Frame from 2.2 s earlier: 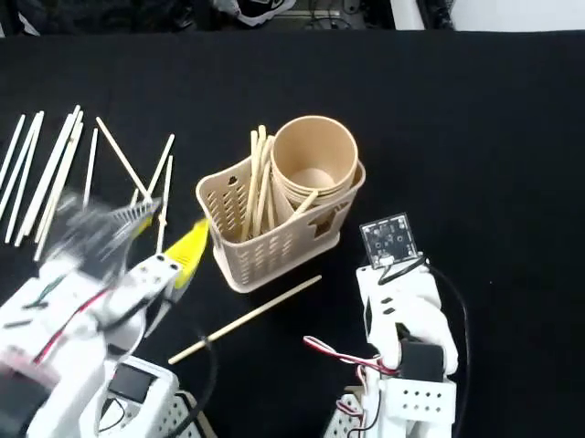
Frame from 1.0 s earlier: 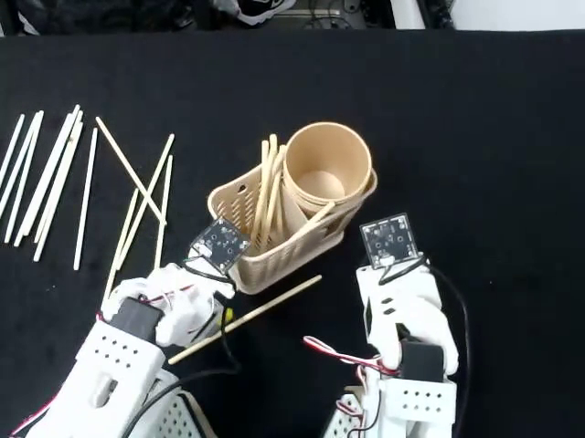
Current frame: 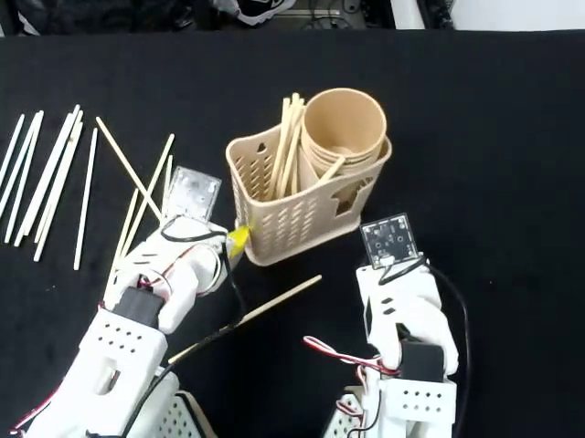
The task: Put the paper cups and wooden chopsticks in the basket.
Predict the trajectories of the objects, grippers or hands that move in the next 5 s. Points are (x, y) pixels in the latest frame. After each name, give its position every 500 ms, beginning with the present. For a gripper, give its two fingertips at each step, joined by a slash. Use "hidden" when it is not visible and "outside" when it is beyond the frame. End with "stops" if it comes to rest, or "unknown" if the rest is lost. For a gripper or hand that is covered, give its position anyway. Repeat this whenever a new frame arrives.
beige plastic basket: (307, 194) (315, 192) (315, 192) (315, 192) (315, 184) (315, 180) (316, 182) stops
wooden chopstick: (245, 319) (245, 319) (245, 319) (245, 319) (245, 317) (243, 306) (238, 288) (236, 248) (236, 173) (237, 97) (259, 133)
left gripper: (239, 224)/(249, 228) (232, 210)/(243, 214) (189, 308)/(201, 314) (230, 328)/(248, 345) (251, 303)/(268, 319) (260, 286)/(273, 297) (254, 276)/(260, 281) (248, 234)/(255, 239) (239, 154)/(250, 156) (230, 74)/(244, 73) (241, 89)/(272, 92)

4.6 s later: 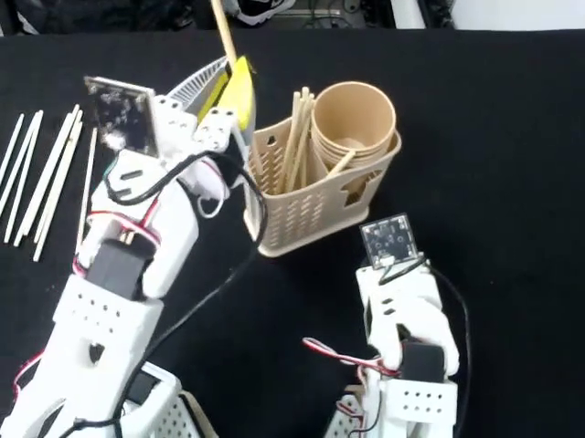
wooden chopstick: (237, 82) (265, 146) (281, 157) stops
wooden chopstick: (132, 171) (132, 171) (132, 171) (129, 169) (126, 168) (130, 158) (148, 146) (187, 140) (240, 123) (275, 118) (278, 150)
left gripper: (229, 58)/(243, 57) (244, 97)/(279, 100) (114, 100)/(165, 93) (115, 129)/(149, 124) (117, 157)/(133, 155) (124, 157)/(134, 156) (141, 140)/(152, 140) (183, 136)/(196, 138) (238, 124)/(252, 127) (269, 114)/(289, 117) (193, 131)/(235, 131)

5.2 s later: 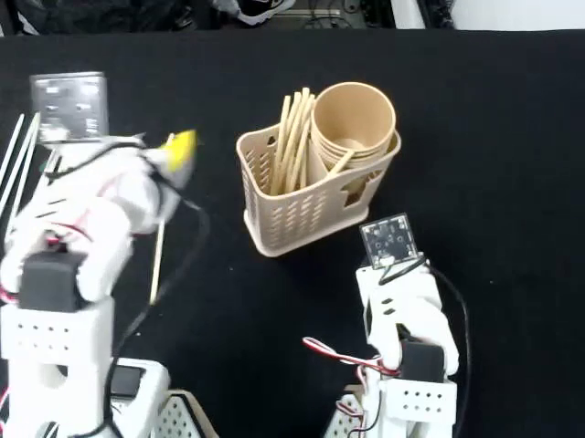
wooden chopstick: (145, 202) (145, 202) (149, 201) (153, 201) (162, 147) (183, 116) (261, 132) (284, 160) stops
wooden chopstick: (115, 266) (115, 266) (120, 265) (125, 265) (126, 265) (126, 265) (126, 265) (126, 265) (126, 265) (125, 267) (119, 277)
left gripper: (142, 135)/(194, 131) (95, 194)/(133, 197) (120, 196)/(145, 199) (144, 197)/(157, 200) (157, 149)/(168, 151) (181, 128)/(196, 130) (253, 131)/(271, 135) (255, 151)/(294, 160) (149, 183)/(198, 186) (134, 237)/(174, 239) (151, 230)/(164, 234)

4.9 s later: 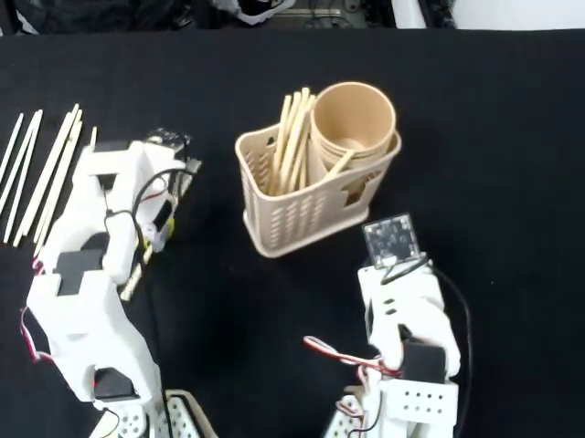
wooden chopstick: (161, 230) (167, 209) (170, 149) (207, 109) (257, 96) (264, 164) stops
wooden chopstick: (119, 277) (119, 277) (119, 277) (119, 277) (119, 277) (119, 277) (119, 277) (122, 256) (127, 222) (146, 162) (217, 136)
left gripper: (149, 234)/(163, 237) (158, 216)/(169, 219) (167, 157)/(180, 158) (202, 107)/(219, 106) (252, 112)/(264, 115) (218, 125)/(256, 132) (154, 198)/(184, 202) (129, 207)/(153, 209) (131, 173)/(149, 174) (130, 120)/(144, 120) (180, 102)/(197, 104)

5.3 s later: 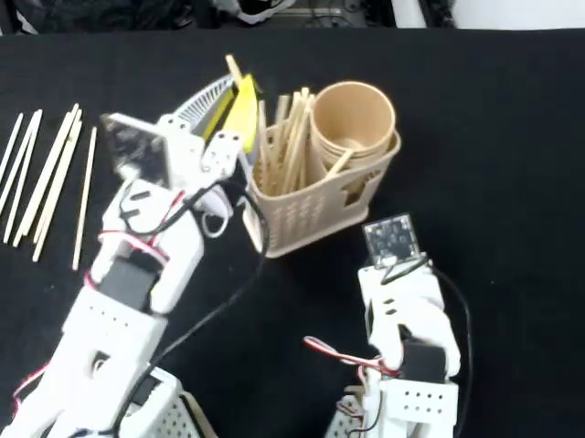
wooden chopstick: (262, 126) (283, 194) (283, 194) (283, 194) (283, 194) (283, 194) (283, 194) (283, 194) (285, 194) (288, 193) (291, 192)
wooden chopstick: (86, 199) (86, 199) (86, 199) (86, 183) (86, 168) (96, 154) (145, 145) (194, 137) (232, 136) (253, 147) (274, 157)
left gripper: (233, 75)/(250, 75) (155, 103)/(202, 104) (60, 177)/(97, 173) (68, 166)/(95, 163) (75, 155)/(93, 153) (90, 145)/(101, 144) (138, 139)/(152, 138) (187, 132)/(203, 133) (190, 134)/(210, 134) (124, 149)/(154, 147) (59, 163)/(97, 159)

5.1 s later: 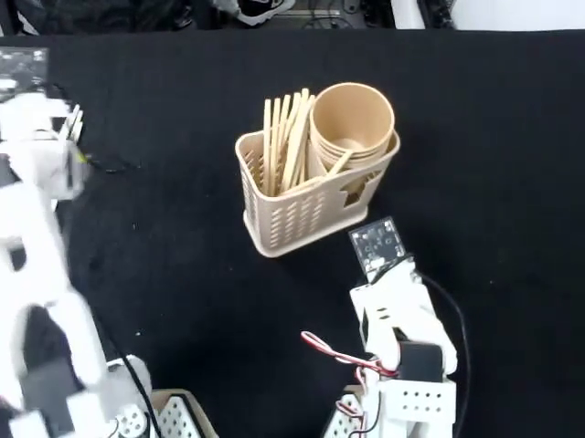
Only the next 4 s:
wooden chopstick: (58, 192) (58, 192) (55, 189) (50, 189) (53, 184) (118, 128) (201, 98) (243, 89) (264, 129)
wooden chopstick: (59, 177) (59, 177) (56, 176) (49, 178) (49, 175) (114, 122) (198, 95) (240, 86) (261, 128)
wooden chopstick: (51, 171) (51, 171) (51, 171) (46, 173) (42, 170) (18, 159) (12, 157) stops
left gripper: (46, 166)/(86, 162) (44, 171)/(81, 166) (46, 172)/(70, 169) (48, 178)/(61, 179) (51, 170)/(63, 170) (111, 127)/(123, 129) (194, 96)/(207, 100) (233, 73)/(247, 75) (255, 100)/(286, 107)

